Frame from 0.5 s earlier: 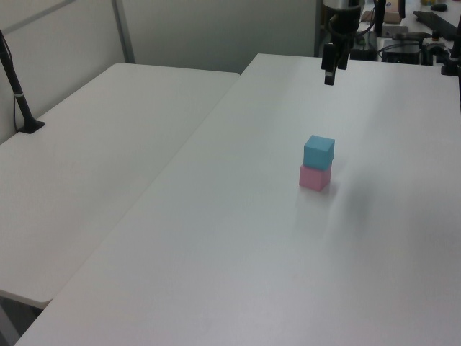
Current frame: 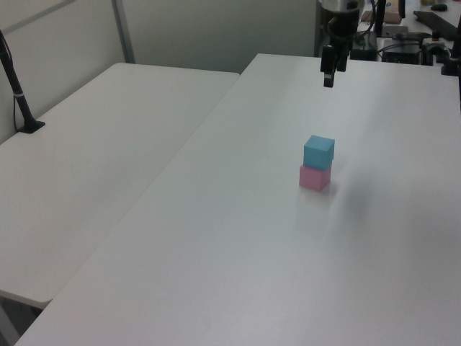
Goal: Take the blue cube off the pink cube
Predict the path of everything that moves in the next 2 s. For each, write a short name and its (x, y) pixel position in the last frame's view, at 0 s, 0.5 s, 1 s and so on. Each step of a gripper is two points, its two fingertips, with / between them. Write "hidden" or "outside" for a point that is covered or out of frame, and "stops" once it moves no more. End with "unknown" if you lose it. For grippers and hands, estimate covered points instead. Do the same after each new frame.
blue cube: (319, 152) (319, 152) (319, 152) (319, 152) (308, 127)
gripper: (340, 72)/(328, 87) (328, 103)/(318, 119) (323, 133)/(313, 151) (325, 142)/(317, 157) (313, 117)/(306, 126)

